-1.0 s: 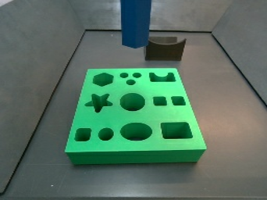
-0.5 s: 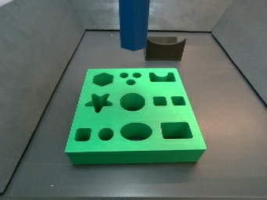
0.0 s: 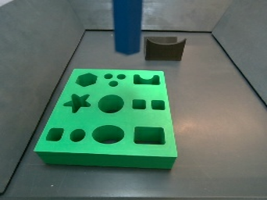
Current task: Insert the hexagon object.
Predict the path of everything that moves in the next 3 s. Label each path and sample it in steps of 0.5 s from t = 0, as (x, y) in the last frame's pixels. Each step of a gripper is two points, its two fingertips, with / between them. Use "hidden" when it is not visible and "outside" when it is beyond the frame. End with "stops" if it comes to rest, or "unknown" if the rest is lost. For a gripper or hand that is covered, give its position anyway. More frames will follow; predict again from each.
blue hexagonal peg: (128, 18) (104, 43) (95, 45) (87, 47) (80, 52) (82, 63) (81, 72)
robot gripper: outside (86, 28)/(117, 25) (77, 31)/(107, 28) (68, 33)/(98, 31) (62, 38)/(91, 36) (66, 50)/(92, 48) (67, 60)/(92, 59)

